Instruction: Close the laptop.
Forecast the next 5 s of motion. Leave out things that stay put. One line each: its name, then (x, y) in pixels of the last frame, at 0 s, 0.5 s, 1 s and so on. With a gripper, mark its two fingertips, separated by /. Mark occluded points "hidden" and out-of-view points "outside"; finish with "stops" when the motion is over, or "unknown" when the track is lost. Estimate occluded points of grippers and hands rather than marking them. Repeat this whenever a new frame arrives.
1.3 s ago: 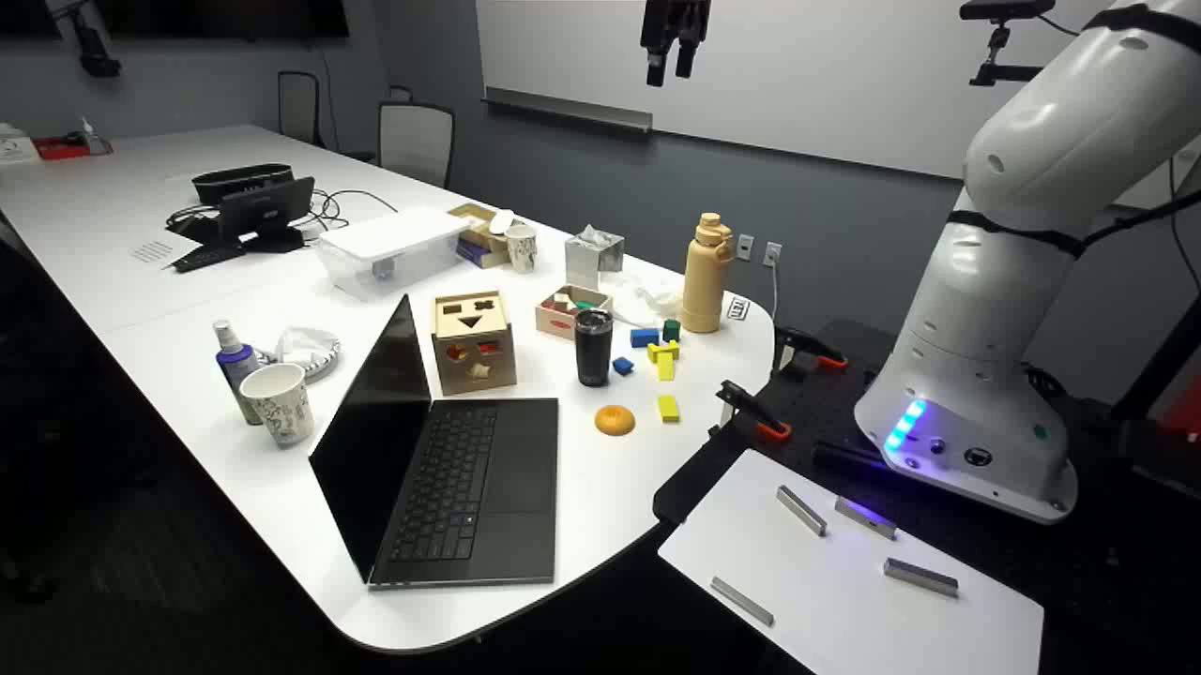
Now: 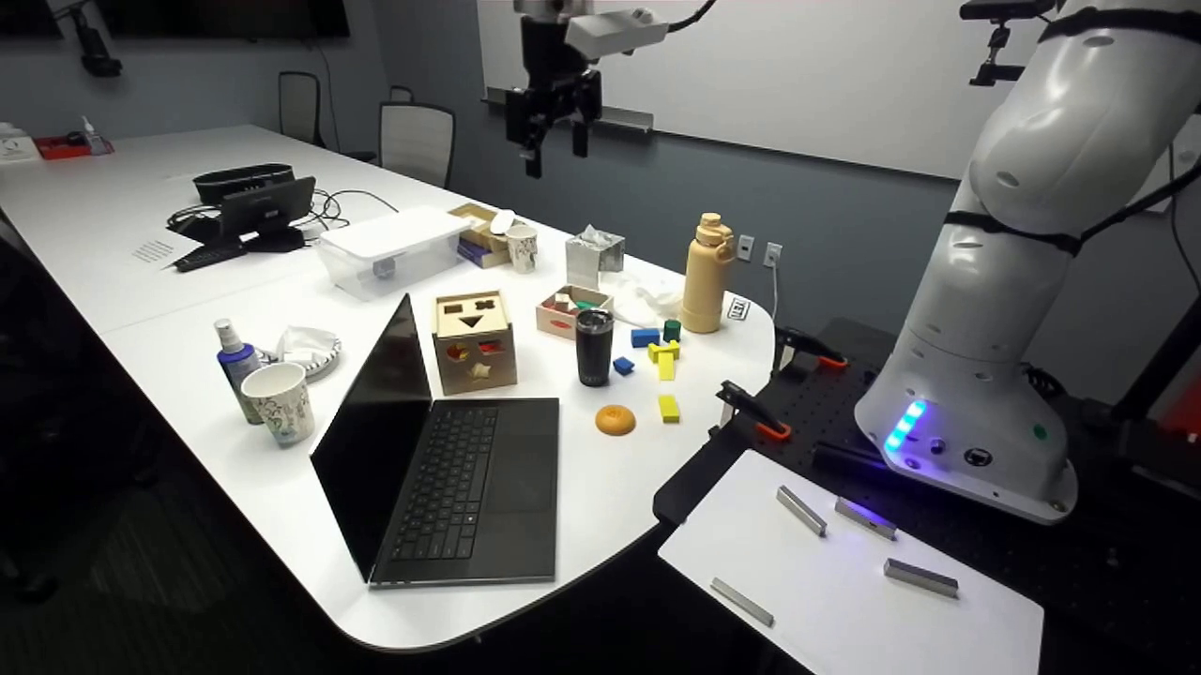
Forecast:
silver laptop with black keyboard: (435, 465) (435, 465) (435, 465) (436, 465) (442, 466) (457, 471) (469, 475) (471, 479) (471, 485) stops
gripper: (577, 154)/(536, 173) (479, 246)/(426, 267) (400, 304)/(342, 328) (373, 321)/(313, 347) (382, 342)/(325, 371) (425, 348)/(375, 384) (466, 376)/(422, 416) (502, 398)/(459, 438) (521, 423)/(480, 462) (521, 437)/(478, 473) (488, 380)/(439, 413)

